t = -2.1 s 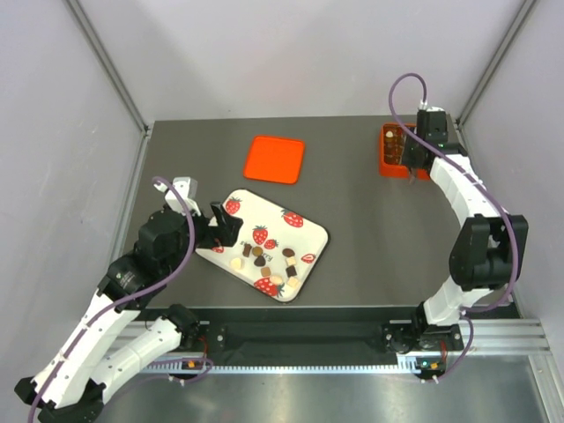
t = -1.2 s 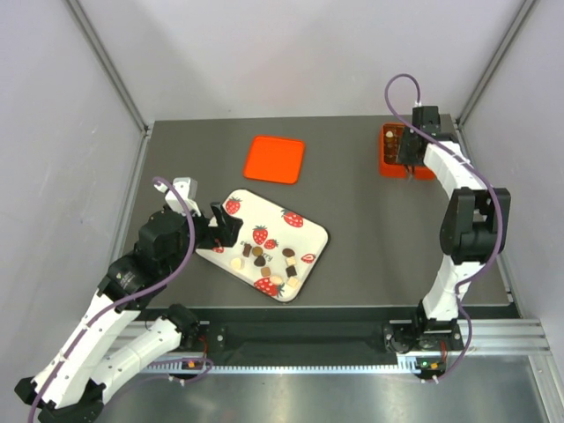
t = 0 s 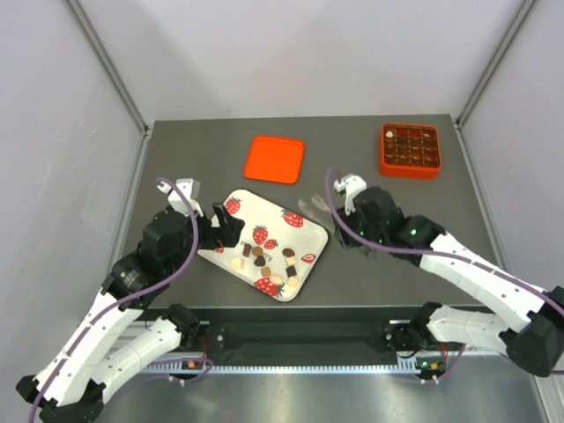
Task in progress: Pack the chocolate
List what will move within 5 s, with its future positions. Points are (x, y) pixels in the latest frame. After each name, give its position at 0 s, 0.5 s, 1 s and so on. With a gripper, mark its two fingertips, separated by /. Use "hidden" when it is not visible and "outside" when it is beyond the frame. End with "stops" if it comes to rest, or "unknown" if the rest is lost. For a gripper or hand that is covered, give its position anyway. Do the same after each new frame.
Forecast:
metal tongs: (337, 226) (313, 254) (318, 262) (324, 267) (323, 264) (321, 250) (381, 172) (416, 144) (425, 146) (423, 150) (415, 150)
round brown chocolate: (288, 252) (288, 252) (288, 252) (295, 247) (296, 244) (293, 232) hidden hidden hidden hidden hidden
robot's right gripper: (336, 234)/(347, 228) (320, 265)/(329, 257) (317, 272)/(326, 264) (322, 274)/(329, 268) (321, 272)/(328, 267) (321, 254)/(327, 250) (372, 162)/(380, 162) (411, 147)/(419, 148) (420, 152)/(428, 153) (416, 157)/(426, 159) (411, 149)/(421, 151)

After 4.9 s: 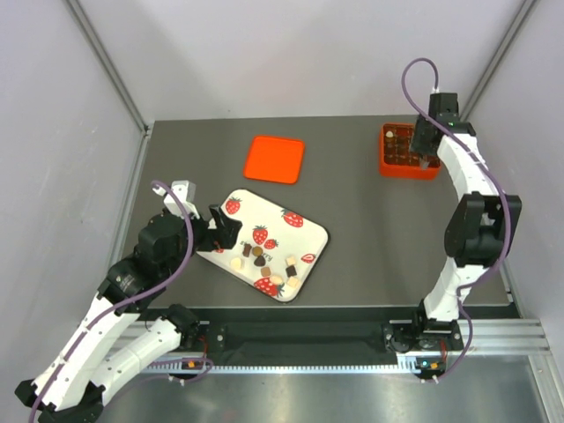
metal tongs: (424, 145) (338, 184) (322, 242) (320, 268) (319, 275) (320, 279) (321, 274) (339, 232) (391, 157) (425, 149) (430, 152)
square white chocolate: (291, 261) (291, 261) (291, 261) (291, 261) (291, 261) (292, 260) (294, 254) (318, 213) (374, 137) hidden hidden
robot's right gripper: (414, 150)/(424, 152) (335, 191)/(345, 188) (317, 263)/(326, 255) (319, 278)/(328, 270) (317, 284)/(327, 277) (321, 289)/(331, 282) (320, 286)/(328, 282) (328, 240)/(335, 237) (398, 155)/(406, 156) (432, 150)/(440, 152) (424, 159)/(435, 161)

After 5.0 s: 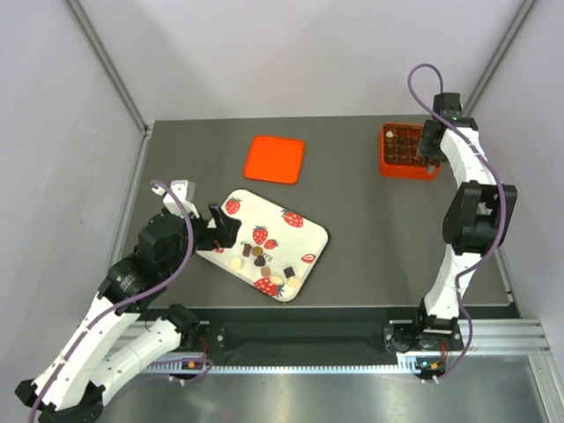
metal tongs: (430, 152) (430, 141) (320, 192) (283, 248) (279, 256) (280, 256) (277, 252) (324, 198) (358, 177) (386, 169) (399, 163)
rectangular brown chocolate: (247, 250) (247, 250) (247, 250) (247, 250) (247, 249) (248, 246) (246, 242) (300, 178) (341, 154) (376, 147) (392, 145)
robot's left gripper: (208, 222)/(239, 221) (207, 222)/(238, 221) (206, 222)/(237, 221) (196, 214)/(228, 213) (191, 214)/(223, 212) stops
robot's right gripper: (425, 158)/(435, 160) (424, 145)/(436, 148) (320, 194)/(331, 190) (288, 257)/(296, 247) (281, 265)/(289, 253) (280, 264)/(287, 254) (279, 261)/(284, 253) (302, 219)/(308, 214) (394, 167)/(402, 168) (396, 172)/(405, 174) (393, 171)/(404, 173)

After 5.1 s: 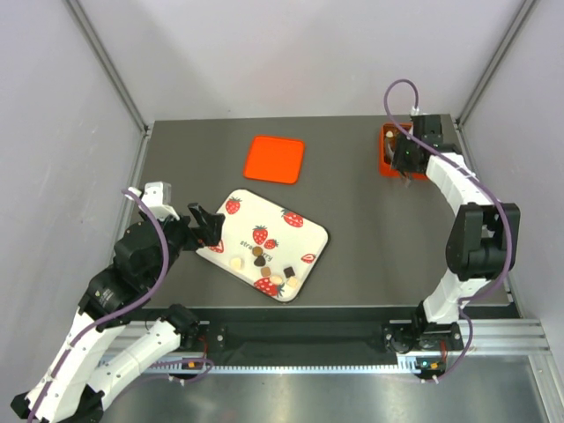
metal tongs: (398, 162) (379, 174) (313, 228) (288, 259) (290, 266) (294, 265) (311, 243) (370, 185) (407, 162) stops
round caramel chocolate: (257, 251) (257, 251) (257, 251) (257, 251) (258, 250) (265, 245) (288, 226) (350, 166) hidden hidden hidden
robot's right gripper: (394, 167)/(405, 169) (384, 158)/(397, 159) (311, 243)/(321, 235) (291, 269)/(299, 260) (291, 274)/(298, 266) (292, 271)/(299, 264) (307, 246)/(313, 242) (379, 182)/(386, 182) (405, 162)/(413, 163) (404, 168)/(412, 169) (404, 168)/(415, 169)

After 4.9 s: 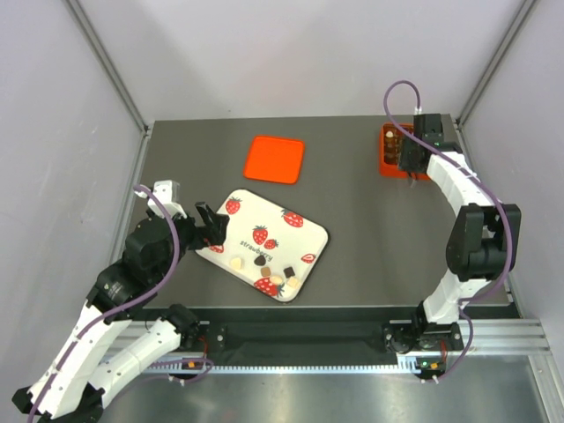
metal tongs: (407, 165) (396, 171) (340, 219) (324, 275) (325, 286) (322, 285) (319, 285) (334, 239) (395, 169) (417, 157) (418, 157)
square white chocolate: (293, 282) (293, 282) (293, 282) (293, 282) (292, 281) (291, 278) (290, 274) (310, 223) hidden hidden hidden
robot's right gripper: (404, 168)/(415, 169) (399, 163)/(410, 164) (338, 228)/(349, 223) (323, 298)/(331, 288) (328, 298)/(336, 287) (327, 301)/(335, 291) (322, 292)/(328, 285) (333, 249)/(339, 244) (393, 173)/(402, 173) (415, 161)/(424, 162) (416, 162)/(426, 163)

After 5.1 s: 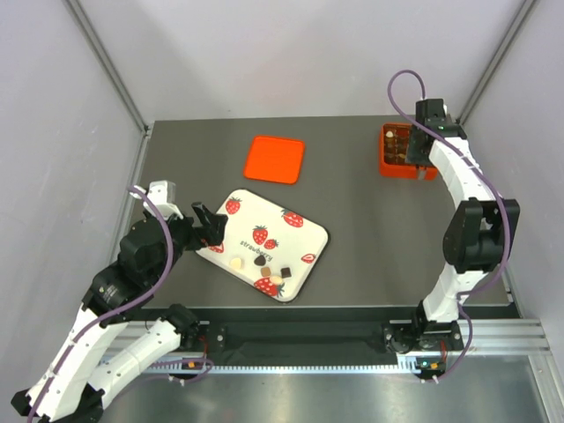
metal tongs: (418, 158) (414, 155) (327, 205) (291, 243) (268, 268) (269, 271) (271, 267) (304, 227) (375, 185) (430, 170) (432, 164)
rounded white chocolate: (236, 263) (236, 263) (236, 263) (236, 263) (236, 263) (237, 261) (238, 256) (277, 209) hidden hidden hidden
robot's left gripper: (193, 218)/(225, 215) (193, 218)/(225, 216) (191, 218)/(223, 215) (189, 214)/(221, 211) (189, 214)/(221, 211) (189, 214)/(221, 211) (189, 214)/(221, 211) (189, 214)/(221, 211) (201, 219)/(232, 218) (232, 233)/(261, 235) (240, 234)/(268, 237)
robot's right gripper: (415, 162)/(425, 163) (405, 160)/(416, 161) (325, 212)/(334, 207) (277, 262)/(284, 252) (269, 276)/(276, 265) (274, 281)/(280, 270) (275, 276)/(280, 269) (288, 236)/(294, 232) (391, 178)/(398, 180) (430, 173)/(437, 176) (427, 171)/(436, 174)

